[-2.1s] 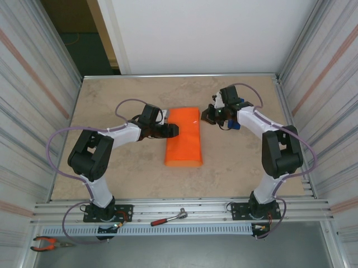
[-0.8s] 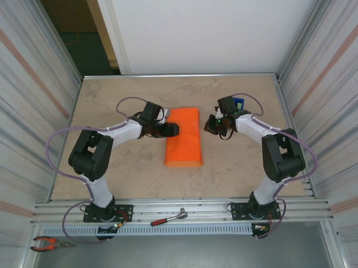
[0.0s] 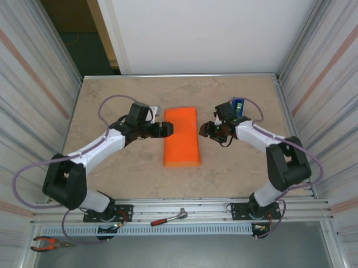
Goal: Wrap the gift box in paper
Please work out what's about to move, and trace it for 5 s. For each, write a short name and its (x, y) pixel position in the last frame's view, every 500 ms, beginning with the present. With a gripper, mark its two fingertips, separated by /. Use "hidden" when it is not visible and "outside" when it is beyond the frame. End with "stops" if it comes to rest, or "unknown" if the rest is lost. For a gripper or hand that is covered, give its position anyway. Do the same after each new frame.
robot's left gripper: (160, 130)/(173, 130) (149, 142)/(164, 142) (157, 150)/(171, 151) (157, 151)/(170, 152) (156, 150)/(171, 152) (160, 116)/(173, 113) (169, 120)/(176, 117) (174, 118)/(174, 118) (173, 118)/(173, 118) (166, 121)/(175, 117) (154, 125)/(164, 122)
robot's right gripper: (201, 133)/(210, 137) (201, 135)/(218, 140) (187, 151)/(206, 152) (188, 154)/(206, 154) (192, 145)/(210, 148) (193, 107)/(208, 115) (188, 117)/(199, 123) (192, 120)/(193, 120) (187, 115)/(197, 122) (194, 119)/(207, 127) (194, 143)/(211, 146)

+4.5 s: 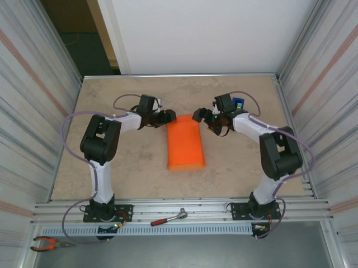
robot's left gripper: (166, 121)/(175, 117) (154, 124)/(164, 121) (162, 152)/(174, 155) (162, 156)/(176, 160) (162, 153)/(176, 157) (163, 154)/(175, 156) (166, 153)/(176, 155) (170, 153)/(173, 153) (170, 153)/(172, 153) (170, 153)/(173, 154) (167, 151)/(175, 151)
robot's right gripper: (194, 119)/(207, 127) (194, 143)/(211, 146) (193, 153)/(210, 155) (192, 155)/(208, 156) (193, 154)/(208, 155) (194, 154)/(205, 155) (197, 156)/(204, 157) (199, 156)/(199, 156) (195, 155)/(205, 156) (200, 153)/(200, 153) (199, 153)/(199, 153)

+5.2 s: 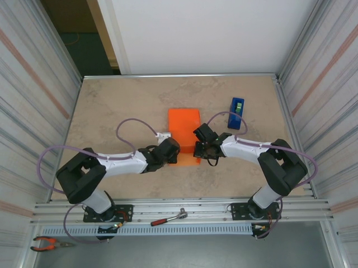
robot's left gripper: (169, 152)/(174, 152) (170, 156)/(171, 156) (170, 157)/(170, 157) (167, 160)/(170, 160) (163, 159)/(172, 158) (165, 151)/(170, 151) (166, 151)/(171, 151) (166, 151)/(171, 151) (165, 151)/(173, 151) (166, 155)/(171, 155) (169, 155)/(169, 155)

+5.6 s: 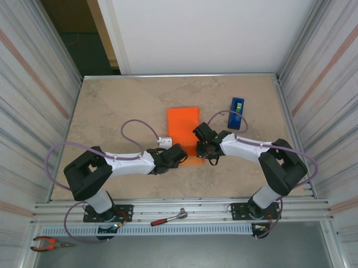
robot's left gripper: (163, 157)/(173, 157) (167, 157)/(171, 157) (168, 154)/(175, 154) (170, 154)/(173, 154) (170, 154)/(173, 154) (170, 154)/(173, 154) (169, 153)/(175, 153) (162, 149)/(170, 148) (167, 150)/(169, 150) stops
robot's right gripper: (201, 153)/(204, 153) (201, 153)/(204, 153) (201, 153)/(204, 153) (200, 156)/(204, 157) (202, 158)/(202, 158) (197, 155)/(210, 157) (198, 149)/(208, 151) (198, 148)/(206, 150) (197, 149)/(204, 151) stops

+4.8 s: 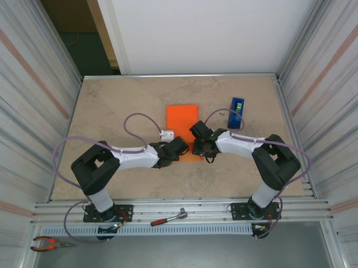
robot's left gripper: (167, 149)/(170, 149) (165, 152)/(171, 153) (167, 157)/(169, 157) (167, 159)/(168, 159) (168, 159)/(168, 159) (163, 158)/(172, 158) (154, 133)/(173, 139) (174, 125)/(186, 142) (174, 132)/(183, 150) stops
robot's right gripper: (196, 150)/(204, 152) (197, 150)/(204, 152) (197, 150)/(204, 152) (196, 152)/(204, 153) (201, 157)/(201, 158) (200, 157)/(203, 157) (195, 152)/(214, 155) (209, 148)/(227, 156) (209, 152)/(226, 160) (207, 151)/(221, 158) (210, 153)/(216, 157)

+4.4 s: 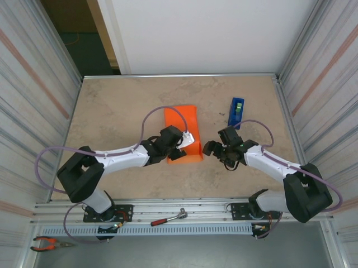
robot's right gripper: (206, 151)/(222, 159) (210, 152)/(217, 157) (209, 155)/(211, 156) (206, 154)/(207, 155) (203, 152)/(207, 155) (200, 155)/(204, 157) (199, 154)/(207, 157) (202, 155)/(202, 156) (197, 153)/(197, 153) (193, 150)/(193, 150) (189, 149)/(190, 150)

